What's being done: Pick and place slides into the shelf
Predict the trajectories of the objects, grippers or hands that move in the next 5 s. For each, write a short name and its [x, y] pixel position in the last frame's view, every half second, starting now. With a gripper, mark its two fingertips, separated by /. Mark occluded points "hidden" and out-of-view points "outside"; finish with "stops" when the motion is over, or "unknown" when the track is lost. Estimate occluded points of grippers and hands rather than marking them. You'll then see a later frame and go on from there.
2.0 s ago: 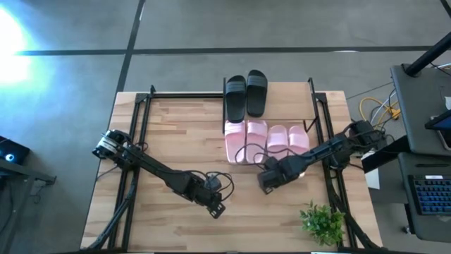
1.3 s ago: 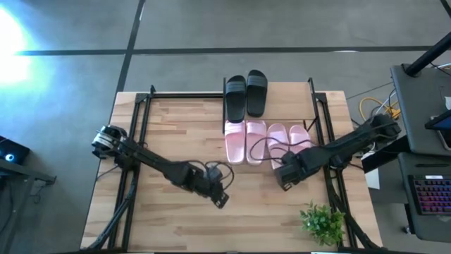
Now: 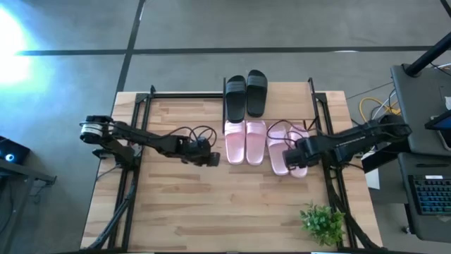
pink slide: [299, 151] [299, 151] [298, 151] [296, 150] [295, 150] [296, 149] [295, 146] [294, 145] [294, 145] [294, 144] [295, 141]
robot's left gripper: [213, 162]/[218, 162] [215, 154]/[220, 154] [215, 149]/[219, 149] [215, 149]/[219, 150] [215, 149]/[219, 150] [215, 149]/[219, 150] [214, 149]/[219, 150] [214, 149]/[219, 151] [217, 145]/[221, 147] [224, 148]/[228, 150] [234, 145]/[237, 149]
robot's right gripper: [304, 164]/[306, 164] [303, 158]/[306, 158] [292, 155]/[293, 155] [293, 149]/[294, 149] [312, 162]/[313, 162] [306, 153]/[307, 153] [302, 144]/[303, 144] [303, 150]/[304, 150] [300, 158]/[301, 157] [296, 176]/[297, 176] [293, 179]/[293, 179]

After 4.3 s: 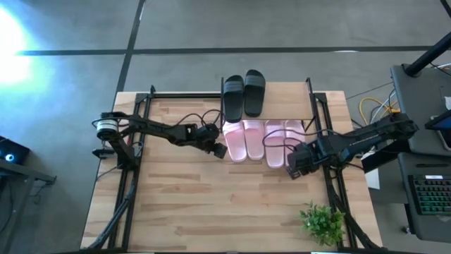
pink slide: [274, 144] [274, 144] [274, 140] [275, 136] [275, 134] [275, 134] [275, 133] [275, 133] [275, 131] [274, 130] [273, 122]
pink slide: [294, 145] [295, 143] [295, 139] [295, 134] [295, 131] [295, 131] [295, 129] [295, 127] stops
robot's left gripper: [222, 149]/[226, 151] [232, 146]/[235, 150] [235, 148]/[238, 152] [235, 148]/[238, 152] [235, 150]/[238, 153] [227, 162]/[230, 166] [209, 153]/[212, 157] [204, 151]/[208, 154] stops
robot's right gripper: [302, 172]/[303, 171] [293, 178]/[294, 178] [293, 176]/[294, 175] [294, 165]/[295, 165] [292, 161]/[293, 161] [274, 169]/[274, 169] [279, 165]/[279, 165] [275, 162]/[275, 162] [294, 163]/[294, 162] [291, 159]/[292, 158] [277, 145]/[278, 144]

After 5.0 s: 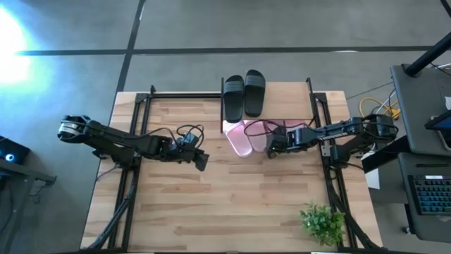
pink slide: [237, 135] [237, 135] [233, 130] [231, 128] stops
robot's left gripper: [205, 152]/[209, 155] [205, 152]/[209, 155] [205, 152]/[209, 156] [201, 152]/[205, 155] [205, 140]/[209, 142] [206, 121]/[210, 120] [217, 116]/[219, 115] [220, 113]/[220, 113] [225, 111]/[225, 111] [214, 115]/[214, 115] [202, 136]/[202, 136]
robot's right gripper: [277, 145]/[278, 144] [261, 159]/[262, 159] [242, 158]/[242, 158] [233, 150]/[233, 149] [231, 156]/[232, 156] [238, 149]/[239, 148] [239, 150]/[240, 150] [241, 151]/[242, 150] [241, 151]/[241, 150] [242, 155]/[243, 154] [242, 154]/[242, 154]

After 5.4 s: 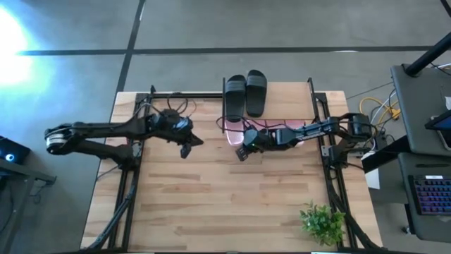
pink slide: [255, 130] [255, 130] [255, 130] [255, 130] [255, 130] [255, 126] [254, 123] stops
robot's left gripper: [203, 142]/[203, 142] [223, 156]/[223, 156] [242, 153]/[242, 153] [234, 141]/[234, 141] [253, 152]/[253, 152] [263, 157]/[263, 157] [255, 137]/[255, 137] [249, 153]/[249, 153] [244, 148]/[244, 148] [222, 140]/[222, 140] [212, 140]/[212, 140]
robot's right gripper: [241, 146]/[242, 146] [244, 142]/[245, 142] [267, 139]/[268, 139] [268, 141]/[269, 141] [273, 144]/[273, 144] [282, 141]/[283, 141] [283, 142]/[284, 141] [285, 145]/[286, 144] [298, 158]/[299, 157] [300, 156]/[300, 156] [300, 152]/[301, 152]

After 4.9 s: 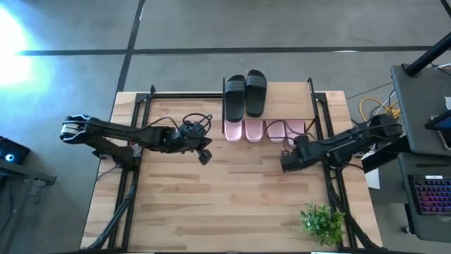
robot's left gripper: [212, 140]/[212, 140] [211, 141]/[211, 141] [211, 142]/[211, 142] [214, 147]/[214, 147] [228, 123]/[228, 123] [198, 113]/[198, 113] [174, 132]/[174, 132] [178, 147]/[178, 147] [180, 140]/[180, 140] stops
robot's right gripper: [300, 153]/[301, 153] [301, 149]/[302, 149] [294, 142]/[295, 142] [286, 154]/[287, 154] [259, 131]/[259, 130] [302, 122]/[303, 122] [303, 134]/[303, 134] [293, 137]/[293, 136] [285, 147]/[285, 147] stops

